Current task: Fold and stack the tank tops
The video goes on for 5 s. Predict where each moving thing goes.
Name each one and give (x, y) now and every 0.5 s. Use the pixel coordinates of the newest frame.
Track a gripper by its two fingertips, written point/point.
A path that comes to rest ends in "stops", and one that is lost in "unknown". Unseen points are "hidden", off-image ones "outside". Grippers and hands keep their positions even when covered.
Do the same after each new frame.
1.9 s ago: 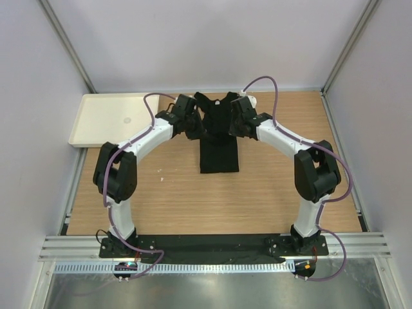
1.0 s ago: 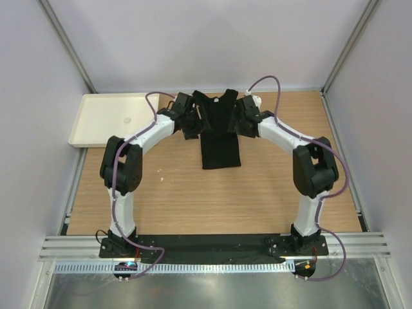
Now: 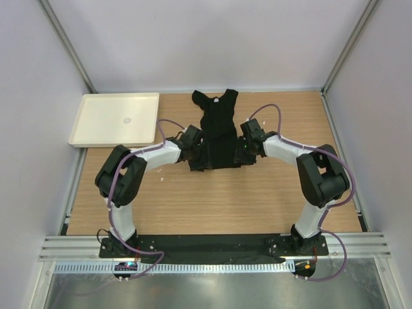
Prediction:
black tank top: (219, 130) (221, 149) (216, 172) (214, 176) (214, 179) (214, 180) stops
robot's left gripper: (205, 170)/(213, 168) (205, 187)/(206, 187) (199, 219)/(199, 219) (195, 223)/(195, 223) (196, 225)/(196, 225) (196, 230)/(196, 230) (194, 229)/(202, 228) (181, 207)/(196, 206) (185, 190)/(198, 188) (190, 188)/(199, 187) (194, 187)/(199, 186)
robot's right gripper: (234, 163)/(240, 164) (241, 183)/(241, 183) (233, 187)/(246, 189) (209, 159)/(220, 159) (183, 146)/(192, 146) (192, 135)/(201, 137) (195, 130)/(205, 134) (216, 145)/(226, 147) (227, 183)/(236, 184) (228, 183)/(233, 183) (228, 183)/(229, 183)

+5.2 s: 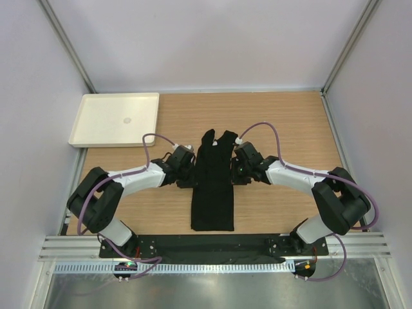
black tank top: (213, 183) (213, 183) (213, 183) (213, 183) (213, 183) (213, 177) (214, 172) (214, 169) stops
robot's left gripper: (196, 186)/(197, 186) (192, 183)/(199, 182) (193, 184)/(199, 184) (196, 184)/(196, 184) (195, 178)/(195, 178) (195, 172)/(195, 172) (195, 164)/(195, 164) (196, 159)/(196, 158) (198, 156)/(199, 156) (188, 163)/(199, 161) (190, 189)/(200, 188)
robot's right gripper: (228, 183)/(229, 183) (228, 182)/(228, 182) (228, 182)/(228, 182) (228, 182)/(228, 182) (229, 180)/(229, 180) (228, 172)/(229, 172) (231, 166)/(231, 166) (234, 157)/(234, 157) (233, 159)/(237, 160) (231, 161)/(242, 162) (230, 186)/(241, 187)

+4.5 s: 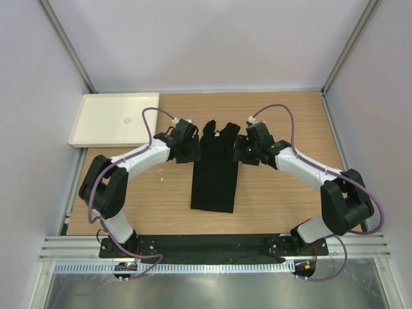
black tank top: (215, 169) (215, 169) (215, 169) (215, 169) (213, 171) (213, 171) (213, 171) (212, 175) (215, 186) (216, 196) (214, 194)
robot's left gripper: (189, 161)/(200, 160) (190, 187)/(200, 185) (194, 200)/(196, 200) (198, 208)/(199, 208) (192, 209)/(201, 208) (184, 211)/(193, 210) (188, 211)/(192, 211) (193, 213)/(193, 213) (201, 222)/(202, 222) (215, 225)/(215, 225) (217, 230)/(217, 230)
robot's right gripper: (231, 160)/(242, 161) (231, 184)/(241, 185) (228, 206)/(231, 206) (229, 210)/(231, 210) (229, 207)/(239, 207) (226, 215)/(234, 213) (224, 215)/(226, 214) (227, 216)/(227, 216) (234, 215)/(234, 215) (245, 204)/(245, 204) (244, 200)/(244, 200)

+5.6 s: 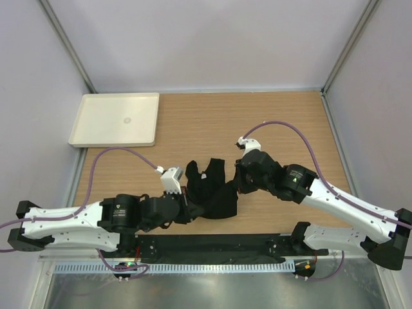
black tank top: (212, 192) (210, 190) (207, 185) (206, 178) (205, 172) (208, 164) (209, 164) (209, 164) (212, 163) (229, 160) (261, 155)
robot's left gripper: (203, 208)/(203, 208) (192, 188)/(192, 188) (187, 174)/(187, 173) (188, 161)/(188, 160) (189, 148)/(189, 148) (193, 140)/(200, 137) (182, 146)/(197, 139) (184, 167)/(198, 161) (187, 167)/(200, 161) (180, 165)/(195, 158) (176, 167)/(192, 161)
robot's right gripper: (233, 184)/(233, 184) (229, 173)/(229, 173) (225, 165)/(225, 165) (225, 155)/(226, 155) (226, 149)/(226, 149) (227, 142)/(234, 143) (222, 148)/(241, 152) (221, 167)/(231, 171) (224, 169)/(225, 169) (246, 155)/(246, 156) (276, 157)/(276, 158)

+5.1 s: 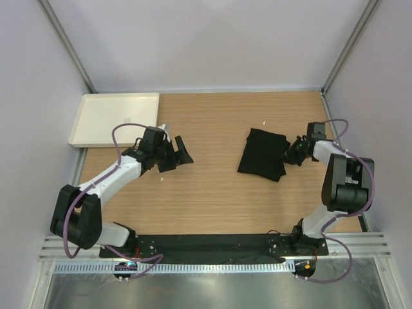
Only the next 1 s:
black tank top: (264, 154) (280, 156) (283, 156)
robot's left gripper: (176, 167)/(192, 161) (174, 171)/(190, 164) (161, 172)/(178, 169)
robot's right gripper: (280, 159)/(280, 160) (303, 154)/(312, 168) (288, 153)/(305, 164)

